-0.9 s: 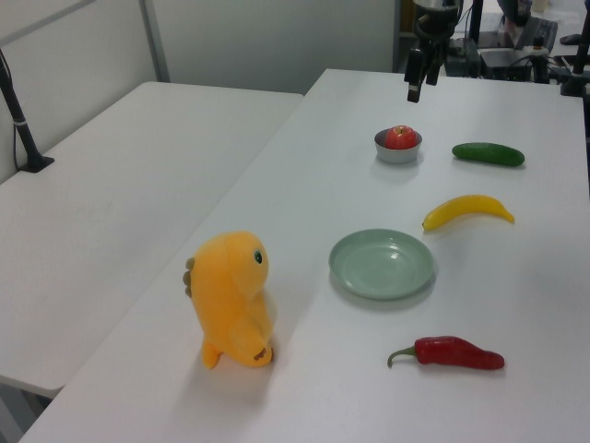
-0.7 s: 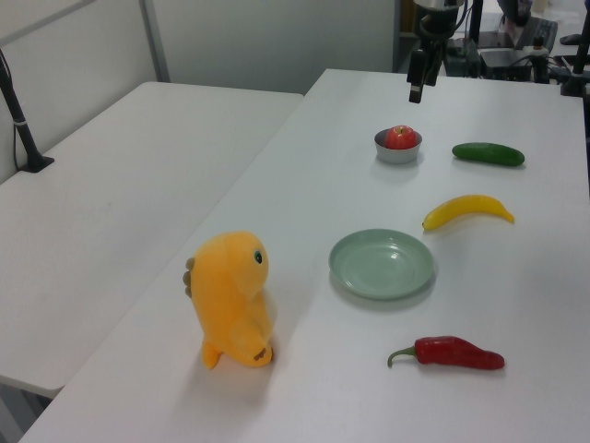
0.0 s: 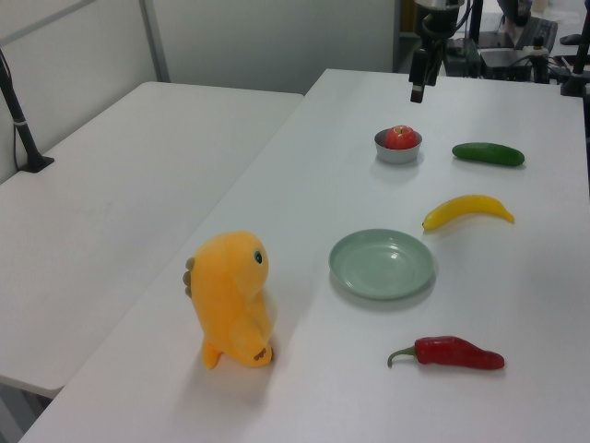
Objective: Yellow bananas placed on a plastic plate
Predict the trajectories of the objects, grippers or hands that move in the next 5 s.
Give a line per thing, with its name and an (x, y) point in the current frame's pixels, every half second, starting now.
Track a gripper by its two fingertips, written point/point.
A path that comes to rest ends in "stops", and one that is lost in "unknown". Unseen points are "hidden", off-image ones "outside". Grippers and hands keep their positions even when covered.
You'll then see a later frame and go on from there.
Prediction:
yellow banana: (467, 209) (467, 209) (467, 209) (467, 209) (467, 209) (468, 211) (461, 208) (439, 189) (403, 179) (381, 215) (381, 253)
gripper: (430, 86)/(417, 101) (441, 93)/(429, 109) (459, 126)/(456, 144) (465, 159)/(473, 178) (464, 184)/(476, 204) (462, 199)/(473, 216) (463, 206)/(468, 213) (438, 182)/(442, 189) (408, 166)/(408, 173) (382, 207)/(378, 214) (392, 227)/(381, 245)

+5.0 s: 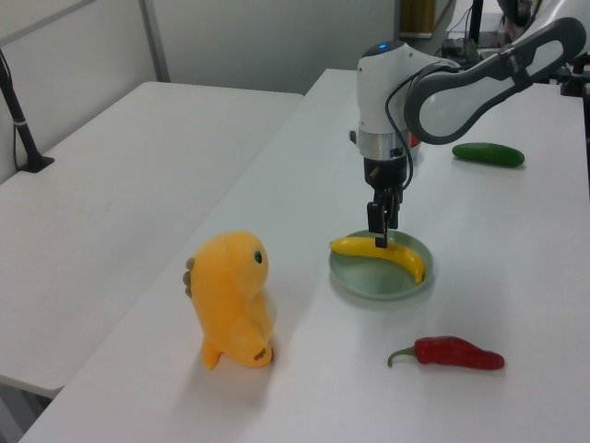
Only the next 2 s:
gripper: (391, 227)/(381, 244) (387, 198)/(375, 218) (407, 144)/(394, 161) (434, 95)/(416, 109) (441, 93)/(423, 108)

